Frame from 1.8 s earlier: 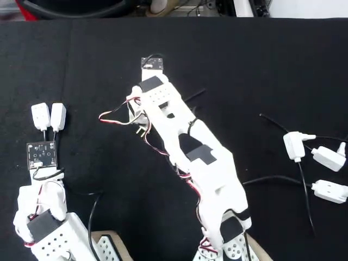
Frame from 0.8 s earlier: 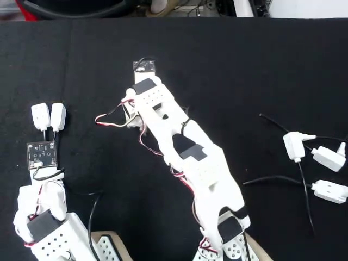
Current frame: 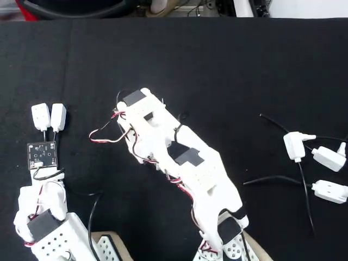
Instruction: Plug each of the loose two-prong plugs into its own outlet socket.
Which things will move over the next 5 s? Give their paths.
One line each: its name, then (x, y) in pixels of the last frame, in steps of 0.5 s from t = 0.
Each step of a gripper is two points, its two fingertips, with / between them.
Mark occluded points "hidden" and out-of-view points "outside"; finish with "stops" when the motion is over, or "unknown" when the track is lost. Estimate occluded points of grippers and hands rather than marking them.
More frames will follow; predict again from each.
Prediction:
white two-prong plug: hidden (160, 163) (160, 163) (160, 163) (160, 163) (161, 159) (163, 158) (166, 158) stops
left gripper: (48, 184)/(53, 184) (48, 184)/(53, 184) (48, 184)/(53, 184) (48, 184)/(53, 184) (48, 184)/(53, 184) (48, 182)/(54, 182) (42, 162)/(52, 160) (34, 137)/(49, 132) (29, 121)/(48, 115) (31, 120)/(50, 114) (33, 119)/(51, 113)
right gripper: (152, 160)/(164, 153) (154, 161)/(165, 155) (155, 162)/(165, 156) (155, 162)/(164, 156) (156, 162)/(163, 157) (156, 158)/(164, 153) (158, 156)/(165, 152) (160, 156)/(167, 152) stops

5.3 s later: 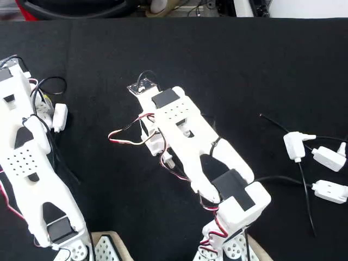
white two-prong plug: (167, 158) (171, 155) (184, 150) (197, 143) (192, 139) (175, 136) (158, 133) (141, 139) (125, 151) (123, 156) (120, 154)
white outlet socket: (43, 117) hidden hidden hidden hidden hidden (125, 169) (122, 170) (117, 171) stops
left gripper: (35, 119)/(52, 113) (18, 120)/(35, 115) (56, 138)/(73, 139) (107, 161)/(121, 171) (122, 167)/(135, 180) (123, 165)/(136, 176) (123, 162)/(137, 173) (123, 160)/(138, 168) (124, 157)/(139, 163) (109, 162)/(123, 168) (107, 162)/(121, 167)
right gripper: (161, 156)/(169, 152) (165, 153)/(174, 149) (178, 148)/(186, 145) (192, 140)/(200, 138) (187, 137)/(196, 135) (171, 136)/(178, 132) (154, 135)/(161, 130) (137, 143)/(144, 136) (121, 156)/(128, 148) (120, 158)/(128, 151) (117, 156)/(126, 151)

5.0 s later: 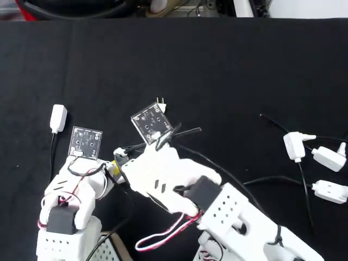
white two-prong plug: (120, 154) (128, 155) (134, 158) hidden hidden hidden hidden hidden hidden hidden hidden
white outlet socket: (115, 171) (121, 172) (123, 172) (122, 172) (121, 171) (122, 170) (123, 171) (124, 171) (125, 175) stops
left gripper: (107, 162)/(121, 167) (113, 164)/(126, 161) (96, 167)/(116, 161) (55, 169)/(82, 158) (54, 173)/(80, 165) stops
right gripper: (117, 156)/(126, 151) (125, 158)/(133, 153) (132, 162)/(140, 157) (136, 168)/(144, 163) (135, 168)/(144, 162) (134, 166)/(146, 161) (134, 166)/(148, 161) (134, 166)/(149, 161) (138, 170)/(151, 165) stops

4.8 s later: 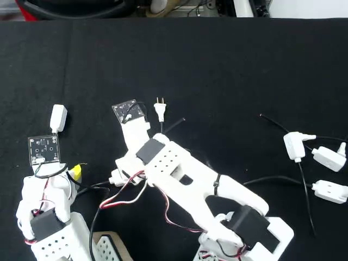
white outlet socket: (125, 175) (127, 175) (126, 175) (164, 166) (234, 148) (288, 130) (308, 124) (314, 126) hidden (314, 127) (314, 127)
right gripper: (136, 171)/(149, 166) (140, 172)/(150, 167) (139, 172)/(148, 167) (177, 162)/(186, 157) (247, 143)/(255, 142) (302, 125)/(310, 125) (321, 120)/(330, 120) (323, 119)/(337, 120) (287, 120)/(306, 118) (190, 122)/(208, 117) (155, 129)/(170, 123)

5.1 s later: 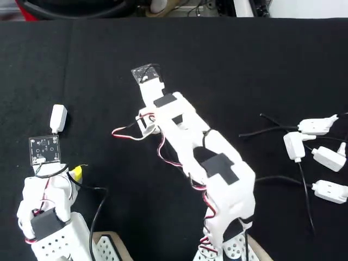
right gripper: (152, 130)/(166, 125) (158, 125)/(167, 122) (188, 136)/(191, 128) (191, 132)/(195, 125) (200, 137)/(206, 129) (208, 141)/(217, 132) (217, 146)/(228, 136) (210, 133)/(223, 127) (194, 128)/(209, 124) (179, 126)/(194, 129) (178, 121)/(191, 130)

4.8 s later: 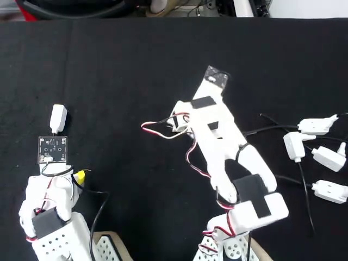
white two-prong plug: (180, 127) (180, 126) (179, 125) (175, 122) (171, 125) (171, 125) (172, 125) (173, 126) stops
right gripper: (178, 122)/(191, 130) (178, 120)/(190, 130) (179, 118)/(188, 130) (177, 116)/(185, 126) (181, 127)/(191, 128) (185, 132)/(194, 130) (210, 131)/(219, 131) (231, 125)/(241, 127) (231, 99)/(244, 102) (206, 88)/(222, 92) (173, 108)/(189, 107)

